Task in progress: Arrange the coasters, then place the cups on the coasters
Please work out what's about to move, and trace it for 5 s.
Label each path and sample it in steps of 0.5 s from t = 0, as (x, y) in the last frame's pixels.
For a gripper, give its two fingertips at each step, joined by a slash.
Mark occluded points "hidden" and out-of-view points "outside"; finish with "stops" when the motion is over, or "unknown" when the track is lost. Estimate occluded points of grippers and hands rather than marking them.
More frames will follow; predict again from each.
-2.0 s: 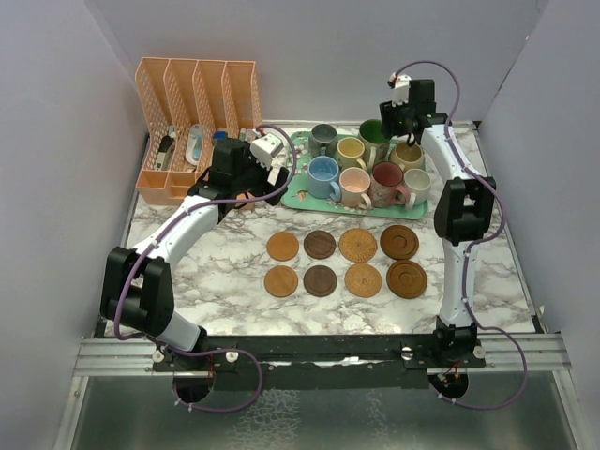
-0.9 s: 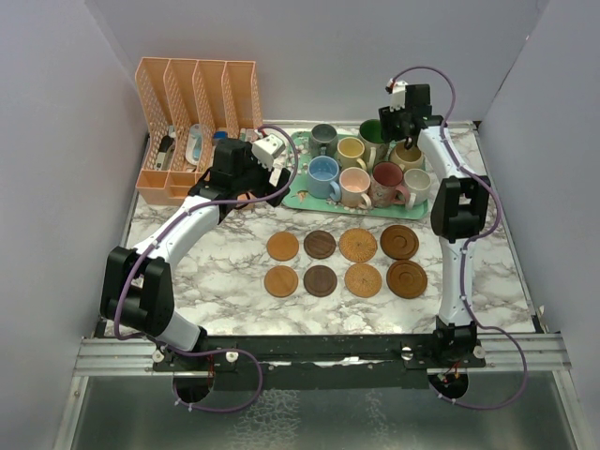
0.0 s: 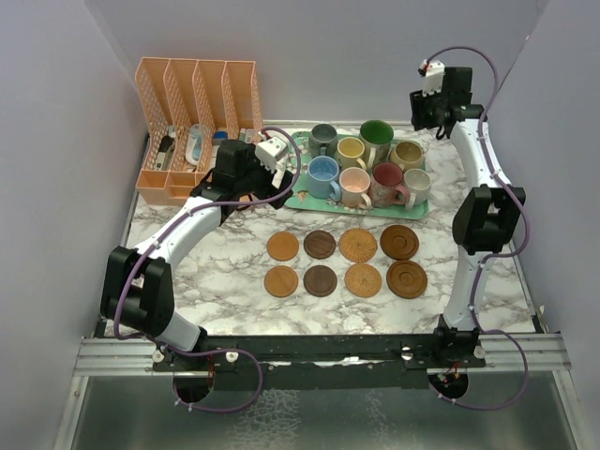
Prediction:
tan mug: (407, 157) (407, 157) (407, 157) (408, 153) (419, 142) (433, 143) (423, 202) (413, 225) (407, 227) (406, 232) (404, 233)
robot's left gripper: (269, 173)/(293, 192) (271, 174)/(295, 193) (274, 175)/(297, 195) (275, 176)/(298, 196) (276, 176)/(299, 197) (277, 176)/(300, 197) (279, 177)/(302, 198) (282, 180)/(305, 201) stops
robot's right gripper: (412, 122)/(426, 117) (412, 153)/(425, 148) (413, 151)/(420, 149) (417, 151)/(420, 150) (433, 130)/(436, 129) (452, 129)/(455, 128) (440, 198)/(443, 197) (428, 216)/(430, 215) (423, 221)/(426, 220) (420, 224)/(423, 223) (419, 226)/(422, 225)

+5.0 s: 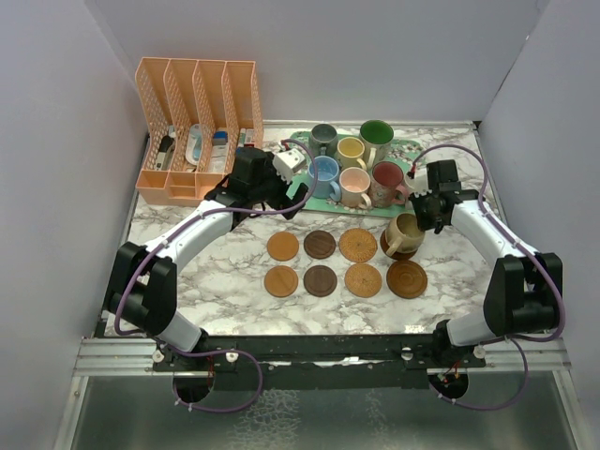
robot's right gripper: (419, 226)/(422, 225) (419, 225)/(422, 224) (419, 225)/(422, 224) (419, 225)/(422, 224) (419, 226)/(422, 225) (418, 225)/(421, 224) (417, 225)/(422, 223) (416, 213)/(426, 209) (421, 180)/(436, 174) (423, 174)/(436, 169) (418, 173)/(427, 168)

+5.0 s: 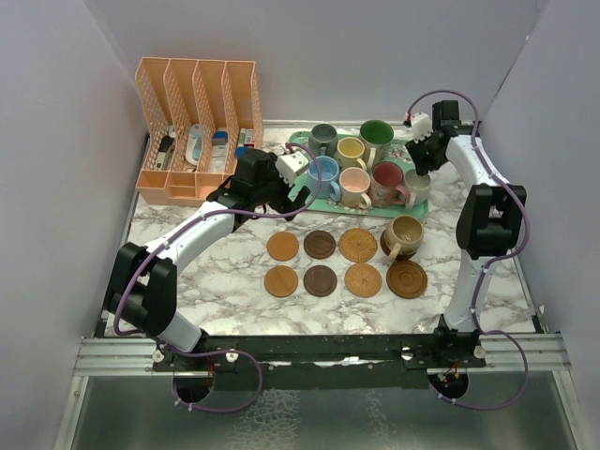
white mug: (416, 187) (415, 187) (420, 186) (425, 209) (429, 232) (434, 256) (419, 269) (416, 271) stops
robot's right gripper: (418, 173)/(428, 168) (420, 176)/(423, 174) (431, 176)/(433, 175) (463, 173)/(465, 172) (461, 221)/(463, 220) (448, 245)/(450, 244) (433, 258)/(435, 257) (431, 261)/(433, 260) stops

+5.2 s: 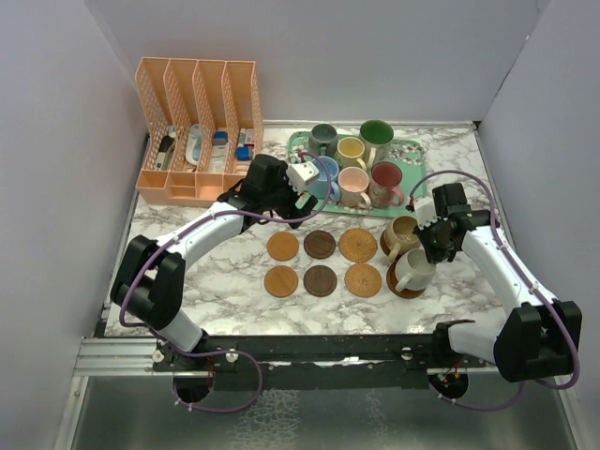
robot's right gripper: (429, 259)/(431, 258) (429, 260)/(431, 259) (428, 261)/(430, 260) (427, 261)/(430, 259) (425, 262)/(430, 259) (425, 262)/(430, 259) (422, 261)/(431, 256) (418, 252)/(429, 245) (416, 221)/(427, 214) (405, 172)/(418, 162) (390, 160)/(410, 141)

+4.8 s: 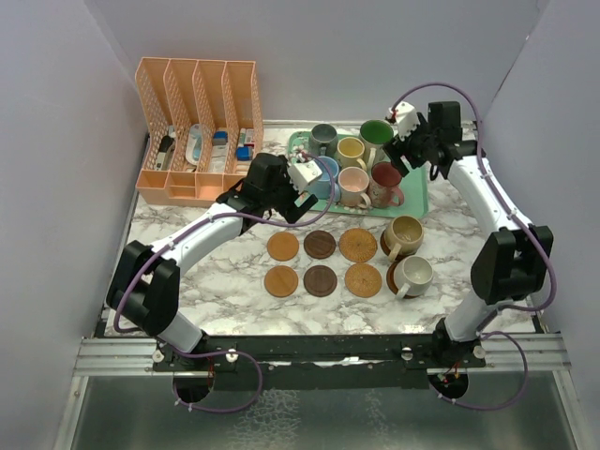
dark red mug: (385, 184) (385, 184) (385, 184) (385, 185) (386, 188) (390, 190) (394, 192) (396, 193) (392, 192) (396, 192) (400, 183)
robot's right gripper: (393, 164)/(412, 145) (387, 169)/(401, 146) (383, 174)/(392, 153) (383, 176)/(387, 164) (391, 173)/(392, 171) (403, 185)/(407, 181) (399, 185)/(412, 172) (394, 182)/(399, 172) (396, 177)/(397, 175) (403, 178)/(404, 177) (410, 169)/(412, 168)

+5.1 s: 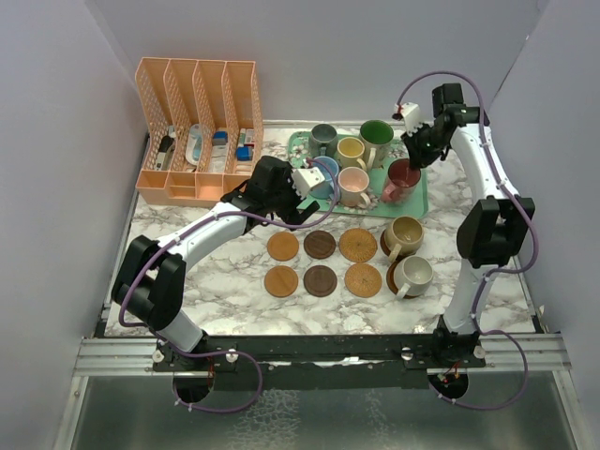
dark red mug: (401, 181) (405, 171) (382, 225) (370, 266) (368, 268) stops
robot's left gripper: (290, 190)/(308, 217) (289, 188)/(307, 215) (276, 178)/(297, 204) (269, 180)/(291, 204) (269, 180)/(292, 204) (270, 183)/(292, 207) (270, 184)/(292, 208) (271, 185)/(293, 209) stops
robot's right gripper: (411, 166)/(412, 165) (416, 156)/(418, 155) (390, 207)/(392, 205) (376, 249)/(376, 248) (375, 249)/(376, 248) (376, 252)/(377, 251) stops

